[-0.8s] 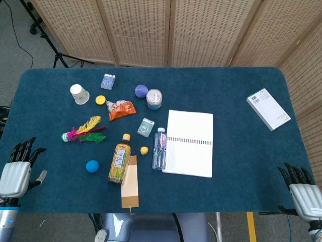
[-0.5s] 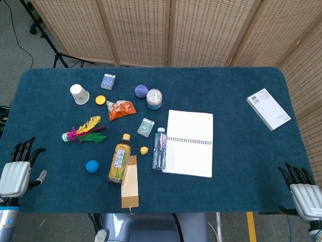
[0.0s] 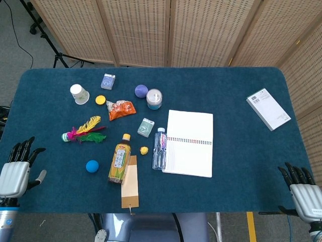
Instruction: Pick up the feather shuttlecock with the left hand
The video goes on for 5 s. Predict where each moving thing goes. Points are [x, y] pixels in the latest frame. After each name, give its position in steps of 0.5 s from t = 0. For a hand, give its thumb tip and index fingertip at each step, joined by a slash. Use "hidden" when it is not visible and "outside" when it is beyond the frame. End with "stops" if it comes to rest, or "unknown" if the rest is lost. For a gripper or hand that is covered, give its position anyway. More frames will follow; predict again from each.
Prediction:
left robot hand: [45, 170]/[45, 149] [47, 166]/[47, 145] [63, 155]/[64, 134] [78, 143]/[79, 127] [81, 139]/[83, 127] [82, 139]/[84, 128] [83, 138]/[84, 129] [84, 137]/[85, 130] [84, 137]/[85, 130] [83, 136]/[84, 132] [81, 135]/[82, 132]

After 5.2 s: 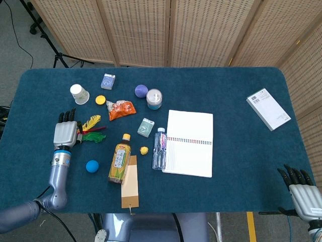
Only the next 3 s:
colorful feather shuttlecock: [85, 132] [85, 131] [87, 129] [86, 128] [81, 129] [75, 131] [71, 133]
left robot hand: [80, 134]/[81, 132] [81, 133]/[82, 131] [81, 130]/[83, 126] [78, 131]/[81, 125] [77, 134]/[78, 126] [75, 137]/[76, 118] [72, 140]/[73, 115]

